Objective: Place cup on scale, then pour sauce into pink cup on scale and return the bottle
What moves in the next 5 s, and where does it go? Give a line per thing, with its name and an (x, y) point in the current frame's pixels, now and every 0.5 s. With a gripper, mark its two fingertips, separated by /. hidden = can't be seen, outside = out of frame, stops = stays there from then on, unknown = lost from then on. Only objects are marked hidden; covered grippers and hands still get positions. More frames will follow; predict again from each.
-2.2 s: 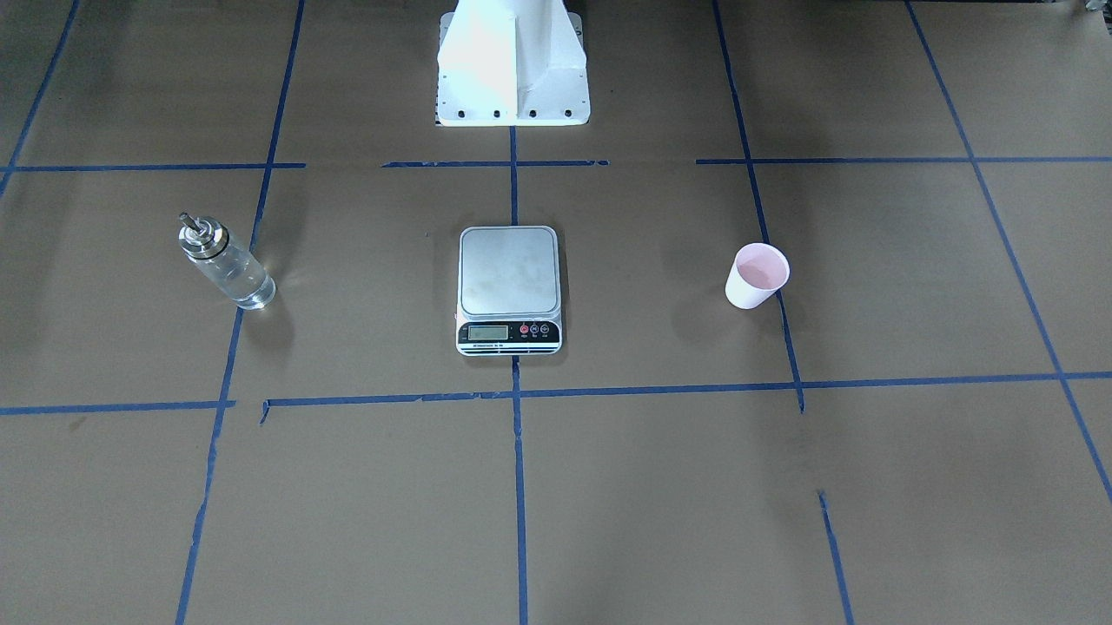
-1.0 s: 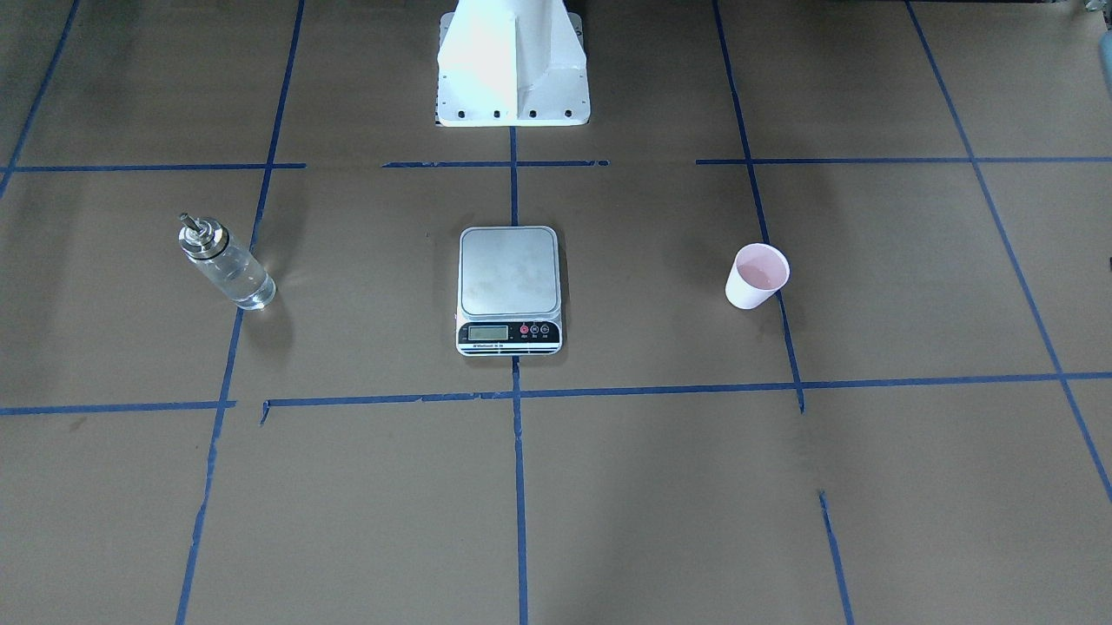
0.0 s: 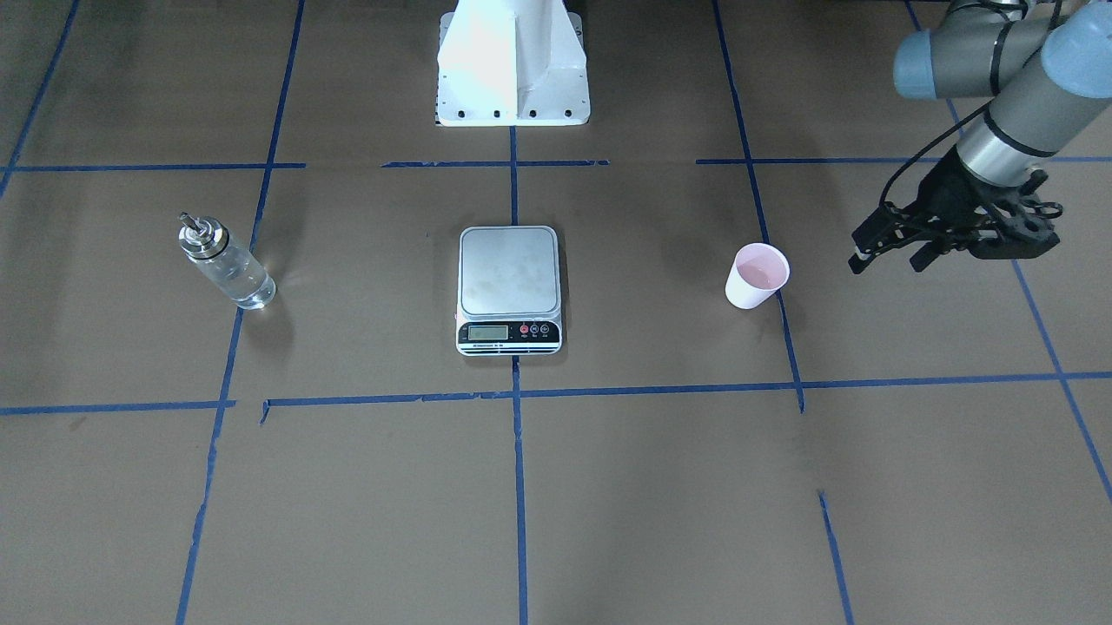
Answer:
pink cup: (756, 276) (756, 276) (756, 276) (756, 274) (755, 270) (754, 265) (691, 258) (596, 250) (515, 244) stops
robot's left gripper: (911, 269)/(854, 269) (840, 254)/(788, 261) (818, 256)/(766, 263) (810, 261)/(760, 269) (797, 266)/(758, 271) (776, 270)/(775, 270) (758, 242)/(757, 243) (635, 231)/(633, 232) (534, 229)/(533, 230) stops

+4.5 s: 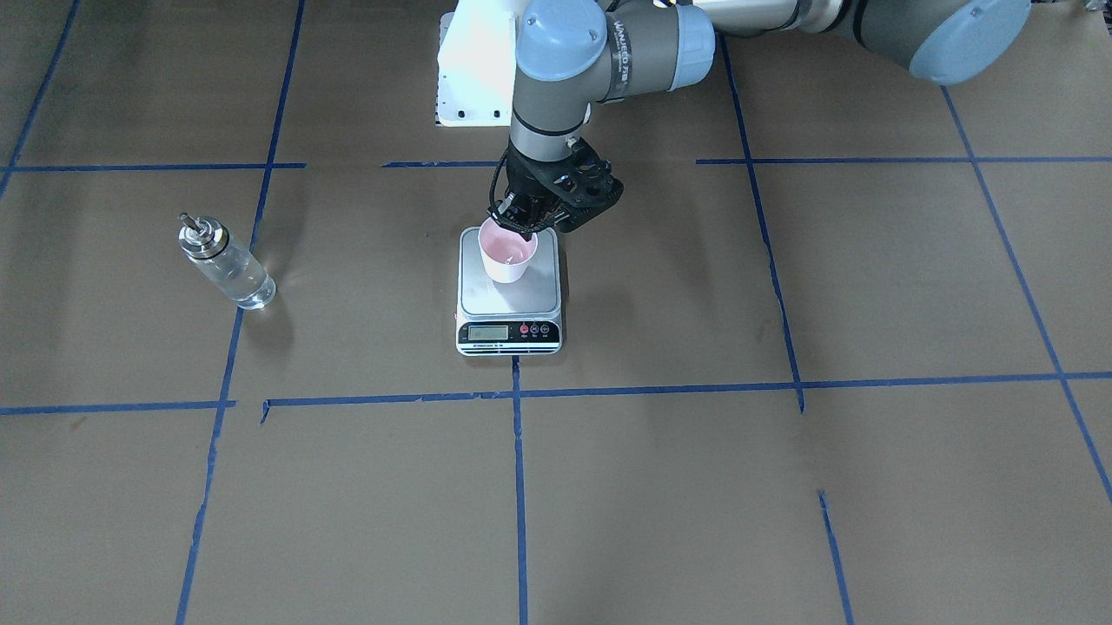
robot's left gripper: (527, 234)/(526, 235) (529, 234)/(528, 235) (536, 233)/(526, 238) (561, 205)/(509, 226) (582, 184)/(521, 201) (670, 221)/(603, 236) (802, 249)/(726, 258) (1018, 281)/(925, 275) outside/(1089, 260) outside outside
robot's right gripper: outside outside outside outside outside outside (161, 118)/(89, 118) (249, 126)/(179, 127) (258, 144)/(187, 145) (248, 191)/(183, 195) (242, 215)/(179, 218)

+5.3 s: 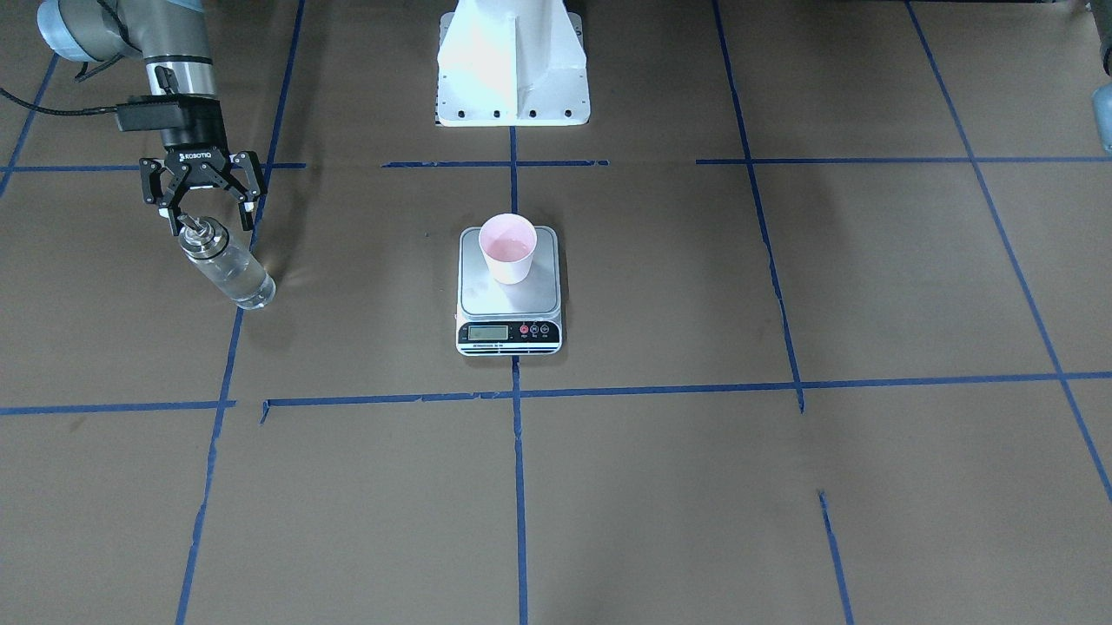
clear glass bottle with metal spout: (228, 262) (228, 262) (228, 262) (228, 262) (228, 262) (228, 262) (232, 262) (232, 245) (248, 246) (272, 255) (296, 263)
robot's right gripper: (252, 223)/(190, 227) (276, 237)/(214, 241) (289, 243)/(227, 248) (275, 254)/(211, 257) (271, 265)/(205, 267) (282, 276)/(218, 279) (272, 281)/(224, 284) (274, 262)/(226, 270) (286, 261)/(233, 271) (299, 281)/(242, 289) (325, 294)/(270, 298)

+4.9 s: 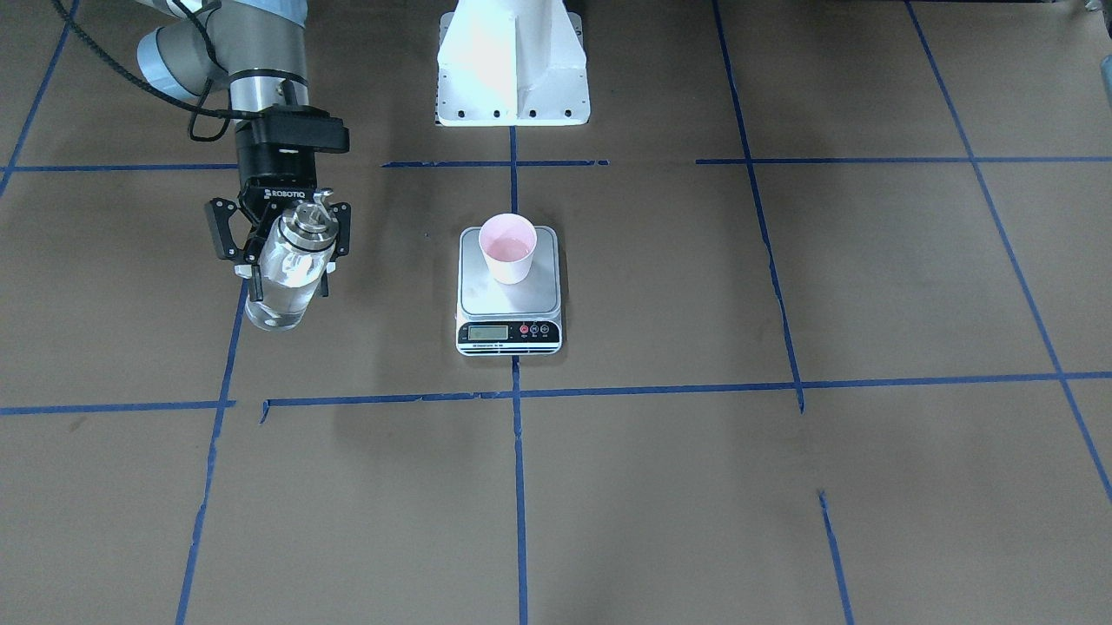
clear glass bottle with metal spout: (292, 262) (317, 267) (341, 260) (366, 252) (373, 247) (379, 243) (379, 239) (376, 235) (377, 236) (379, 237) (380, 217)
robot's right gripper: (321, 292)/(265, 296) (338, 295)/(287, 296) (369, 280)/(329, 279) (372, 276)/(345, 270) (370, 277)/(354, 264) (368, 270)/(362, 255) (366, 264)/(368, 246) (360, 260)/(369, 242) (364, 259)/(370, 240) (371, 265)/(362, 247) (382, 257)/(358, 241)

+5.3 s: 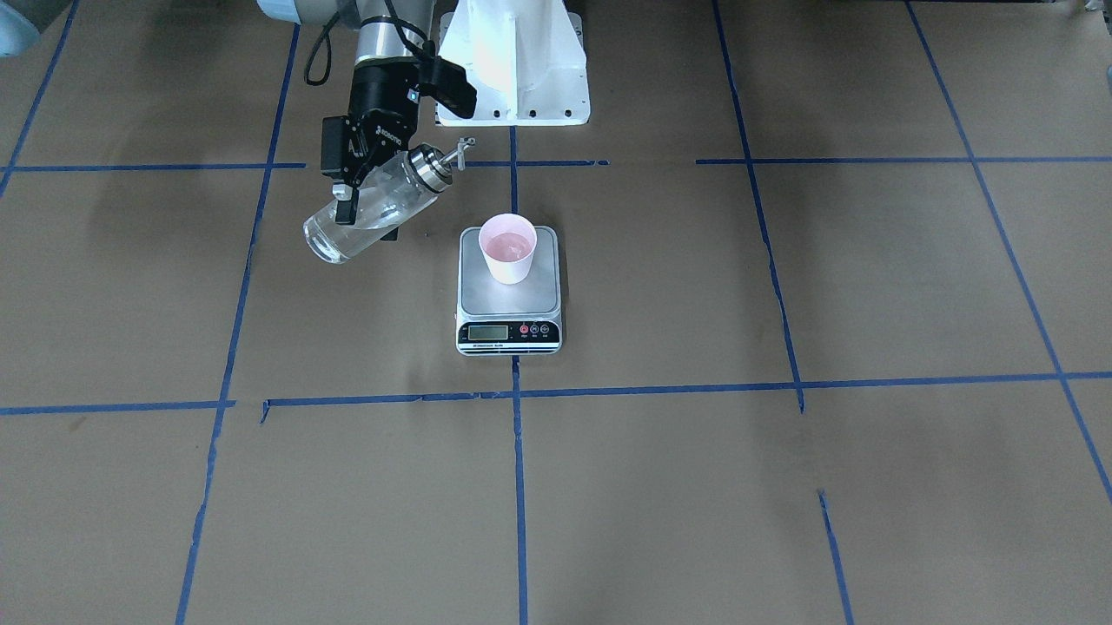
clear glass bottle with metal spout: (381, 203) (358, 201) (330, 205) (289, 221) (247, 232) (225, 238) (223, 242) (222, 247) (222, 252) (221, 256) (217, 261)
robot's right gripper: (388, 236)/(351, 223) (384, 228)/(338, 220) (359, 230)/(306, 222) (320, 253)/(264, 246) (280, 262)/(225, 251) (243, 268)/(192, 262) (258, 266)/(209, 263) (258, 269)/(210, 266) (259, 273)/(212, 270) (256, 277)/(211, 273) (252, 280)/(208, 275)

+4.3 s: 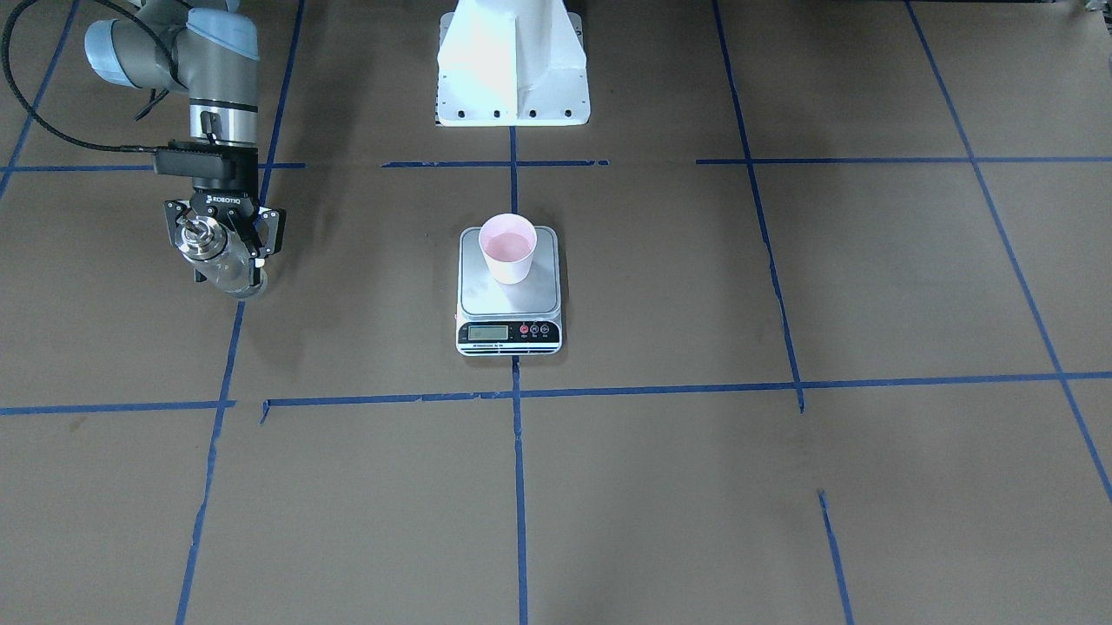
robot's right gripper: (257, 276)/(211, 272) (254, 278)/(209, 273) (250, 283)/(206, 277) (250, 283)/(205, 278) (261, 278)/(197, 270) (272, 264)/(209, 259) (262, 260)/(199, 253) (263, 255)/(201, 249) (267, 231)/(205, 227) (267, 177)/(205, 172) (255, 137)/(193, 127)

